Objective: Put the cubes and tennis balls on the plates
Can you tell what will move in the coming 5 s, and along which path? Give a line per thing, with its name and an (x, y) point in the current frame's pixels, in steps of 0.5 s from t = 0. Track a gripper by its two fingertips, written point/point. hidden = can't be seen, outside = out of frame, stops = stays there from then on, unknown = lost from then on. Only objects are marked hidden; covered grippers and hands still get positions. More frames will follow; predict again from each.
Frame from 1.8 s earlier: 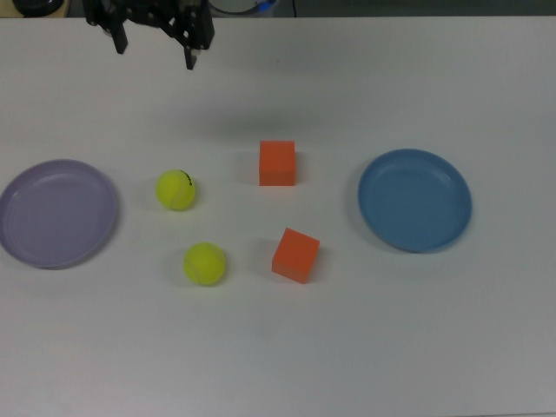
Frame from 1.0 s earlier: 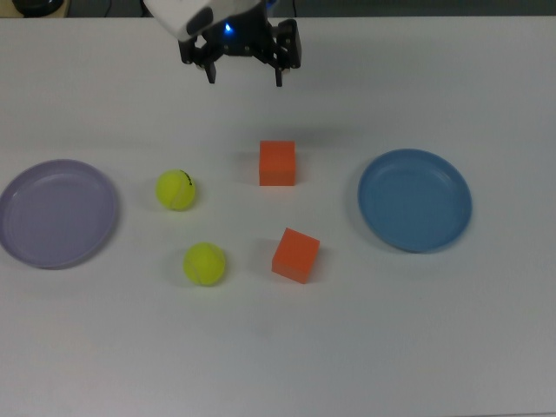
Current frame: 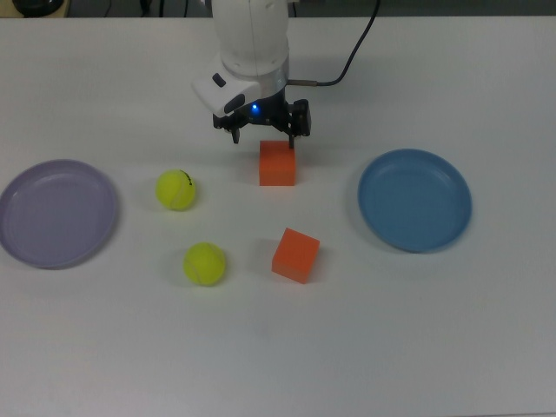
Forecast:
orange cube: (277, 163) (277, 163) (277, 163) (279, 165) (318, 167) (396, 169) (401, 190) stops
gripper: (240, 140)/(291, 145) (246, 142)/(296, 146) (249, 150)/(297, 154) (262, 162)/(297, 164) (292, 168)/(326, 167) (373, 168)/(410, 161) (381, 190)/(414, 185) (387, 191)/(435, 188) (344, 210)/(400, 220) (280, 221)/(332, 241) (276, 228)/(324, 248)

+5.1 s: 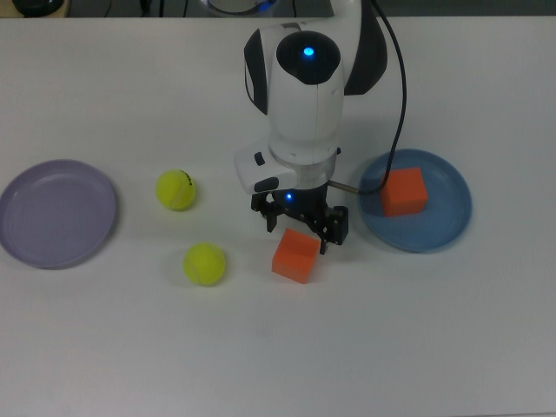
orange cube: (295, 255) (295, 255) (297, 260) (339, 229) (392, 187) (406, 175) (402, 173) stops
gripper: (275, 229)/(324, 250) (274, 238)/(321, 258) (281, 250)/(316, 262) (311, 231)/(349, 238) (380, 179)/(418, 182) (390, 169)/(426, 172) (387, 168)/(426, 171) (382, 161)/(437, 167) (326, 148)/(387, 156) (196, 160)/(250, 173) (170, 158)/(219, 171)

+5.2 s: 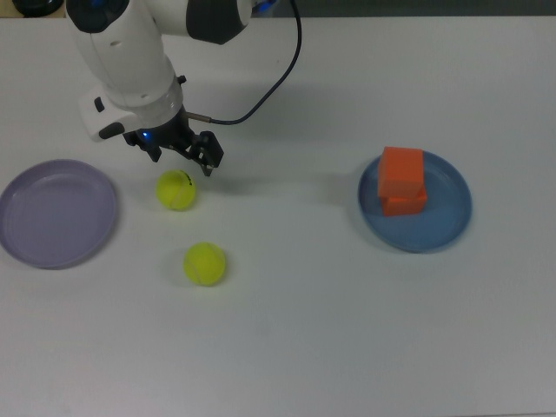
yellow tennis ball: (175, 190) (175, 190) (174, 190) (172, 189) (139, 190) (83, 192) (75, 210) (78, 217) (83, 220) stops
gripper: (162, 158)/(209, 171) (155, 163)/(201, 177) (145, 173)/(190, 187) (153, 185)/(191, 197) (148, 191)/(181, 201) (64, 182)/(96, 196) (66, 212)/(97, 226) (59, 210)/(99, 228) (98, 201)/(149, 215) (174, 233)/(225, 244) (180, 242)/(229, 254)

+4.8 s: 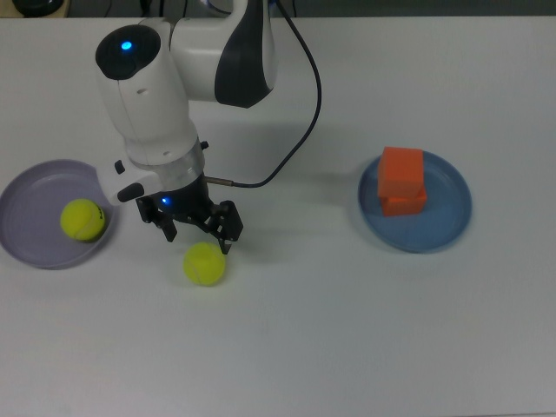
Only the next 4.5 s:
yellow tennis ball: (205, 264) (205, 264) (204, 266) (160, 253) (48, 216) (24, 211) (32, 217) (36, 227) (30, 236) (23, 234)
gripper: (176, 238)/(226, 249) (181, 252)/(230, 263) (188, 259)/(225, 268) (177, 263)/(212, 273) (24, 201)/(55, 220) (17, 199)/(43, 219) (19, 200)/(48, 222) (14, 184)/(53, 211) (83, 94)/(137, 109) (134, 53)/(198, 67)

